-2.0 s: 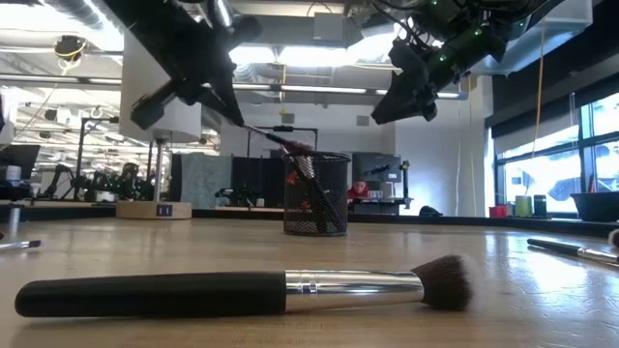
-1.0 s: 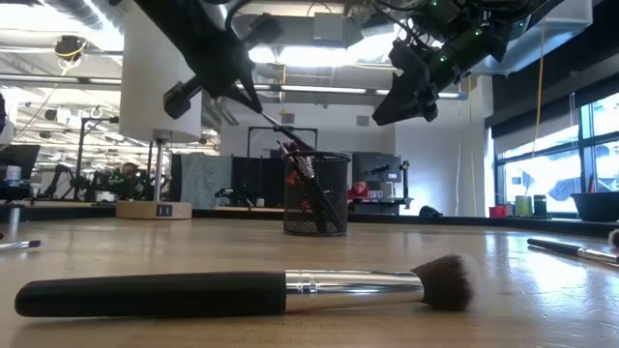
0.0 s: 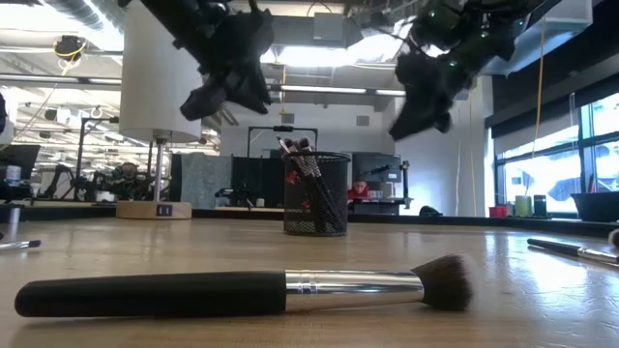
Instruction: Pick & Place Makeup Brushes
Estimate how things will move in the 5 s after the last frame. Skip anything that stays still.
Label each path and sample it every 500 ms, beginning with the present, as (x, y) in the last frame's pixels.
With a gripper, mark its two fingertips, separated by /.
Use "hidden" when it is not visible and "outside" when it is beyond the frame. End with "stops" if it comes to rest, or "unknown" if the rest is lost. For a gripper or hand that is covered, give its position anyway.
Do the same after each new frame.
fluffy white-tipped makeup brush: (615, 239) (615, 239) (615, 239) (616, 239) (574, 215) (469, 155) (364, 95) (330, 127) (314, 181) stops
robot's left gripper: (270, 106)/(266, 113) (220, 153)/(218, 156) (245, 143)/(246, 143) (192, 175)/(192, 176) (175, 185)/(178, 186) (183, 177)/(186, 179) (191, 165)/(194, 168) (192, 162)/(196, 164) stops
robot's right gripper: (390, 134)/(394, 139) (462, 157)/(468, 165) (569, 169)/(576, 168) (606, 218)/(617, 217) outside (506, 176)/(507, 177) (353, 43)/(353, 44) (313, 88)/(318, 92) (362, 83)/(359, 94) (605, 135)/(552, 144) outside/(609, 251)

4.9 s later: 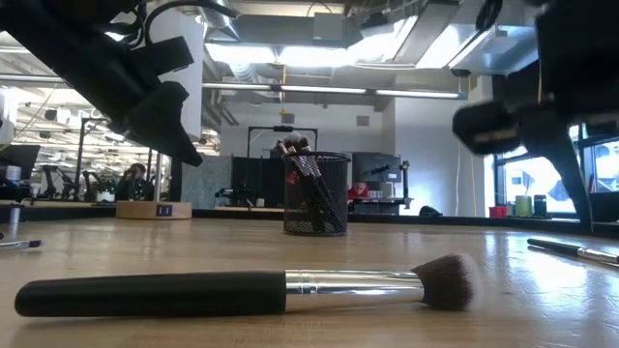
slim black and silver makeup brush: (578, 251) (578, 251) (588, 247) (360, 101) (311, 104) (304, 127) (307, 154) (311, 182) (311, 188) stops
robot's left gripper: (196, 162)/(200, 164) (196, 163)/(200, 164) (195, 163)/(200, 165) (193, 166)/(197, 167) (187, 172)/(191, 174) (180, 173)/(183, 175) (188, 157)/(190, 161) (19, 166)/(4, 168) outside outside outside
robot's right gripper: outside/(600, 225) outside (615, 269)/(610, 268) (325, 65)/(325, 65) (278, 38)/(278, 38) (293, 86)/(294, 86) (302, 97)/(309, 106) (322, 64)/(328, 75) (325, 86)/(331, 97) (326, 83)/(330, 95) (331, 89)/(335, 100)

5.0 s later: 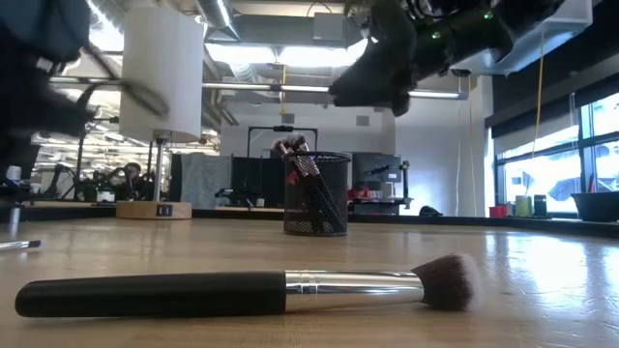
black-handled soft makeup brush: hidden hidden (276, 87) (304, 152) (309, 165) (314, 177) (315, 180) (315, 180) (315, 180) hidden (315, 180)
thick angled makeup brush: (248, 291) (248, 291) (248, 291) (248, 291) (248, 291) (248, 291) (248, 291) (248, 291) (248, 291) (228, 293) (246, 214)
robot's left gripper: outside (209, 49)/(209, 49) (262, 77)/(262, 77) (283, 120)/(282, 121) (283, 87)/(280, 98) (219, 98)/(216, 92) (283, 135)/(280, 126) (355, 183)/(359, 171) (457, 190)/(473, 175) (460, 283)/(490, 274) (398, 272)/(399, 273)
robot's right gripper: (331, 89)/(335, 100) (378, 73)/(386, 80) (391, 90)/(398, 95) (400, 103)/(408, 106) (407, 111)/(415, 113) (418, 135)/(426, 138) (414, 129)/(419, 137) (452, 143)/(452, 157) (451, 174)/(454, 181) (471, 171)/(473, 181) (474, 158)/(474, 171)

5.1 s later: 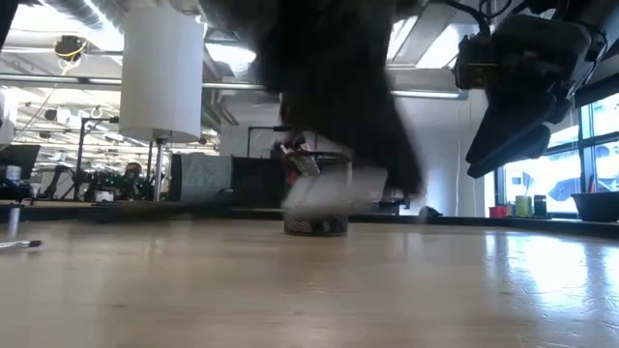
thick angled makeup brush: (250, 198) (314, 43) (309, 130) (307, 138) (313, 167) (317, 185) stops
robot's left gripper: (415, 199)/(416, 198) (340, 15)/(342, 15) (309, 93)/(312, 94) (300, 91)/(304, 91) (304, 87)/(320, 91) (330, 51)/(341, 54) (357, 80)/(364, 81) (367, 89)/(376, 91) (361, 84)/(369, 86) (357, 87)/(365, 90) (348, 95)/(356, 98)
robot's right gripper: (474, 158)/(475, 171) (464, 163)/(464, 173) (470, 185)/(471, 187) (456, 186)/(460, 188) (461, 164)/(462, 171) (580, 153)/(572, 167) outside outside outside outside outside

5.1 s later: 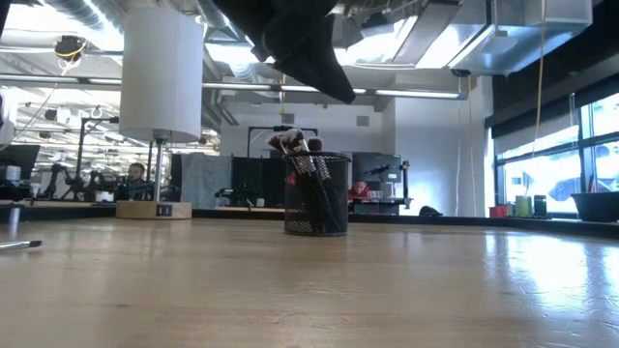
thin white-tipped makeup brush: hidden hidden hidden hidden (355, 115) (336, 165) (327, 184) stops
thin flat-tipped makeup brush: (12, 246) (12, 246) (12, 246) (12, 246) (12, 246) (12, 246) (12, 246) (12, 246) (12, 246) (11, 246) (62, 209)
robot's left gripper: (345, 97)/(352, 101) (318, 105)/(322, 111) (238, 110)/(240, 118) (203, 113)/(206, 121) (200, 117)/(203, 125) (200, 117)/(203, 125) (147, 149)/(145, 156) (79, 176)/(76, 178) (24, 228)/(25, 235) (23, 247)/(22, 253) (49, 246)/(49, 246)
robot's right gripper: outside outside (432, 93)/(432, 93) (390, 69)/(390, 69) (377, 81)/(377, 81) (367, 106)/(364, 104) (362, 88)/(360, 75) (374, 62)/(376, 63) (372, 71)/(375, 71) stops

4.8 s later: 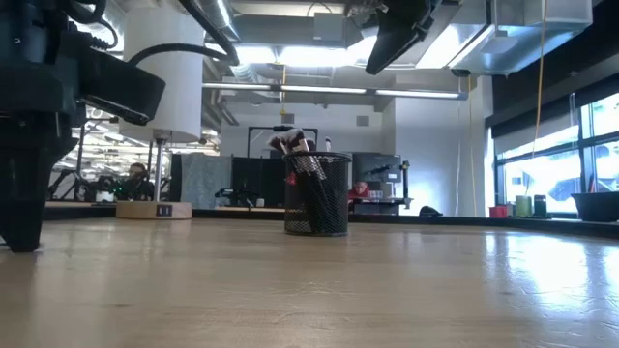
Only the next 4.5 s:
thin flat-tipped makeup brush: (10, 246) (141, 155) (258, 88) (320, 112) (321, 138) (314, 178) stops
robot's left gripper: (26, 256)/(26, 256) (215, 104)/(215, 104) (289, 29)/(289, 29) (359, 54)/(360, 54) (329, 85)/(331, 85) (307, 104)/(315, 103) (297, 65)/(304, 62) (248, 52)/(249, 51) (200, 65)/(200, 65) (184, 66)/(184, 66)
robot's right gripper: (369, 73)/(372, 73) (376, 78)/(378, 77) (408, 99)/(412, 103) (442, 150)/(441, 156) (454, 141)/(452, 148) (450, 134)/(449, 145) (413, 32)/(405, 46) outside/(453, 0) (492, 4)/(492, 4) (511, 35)/(510, 35)

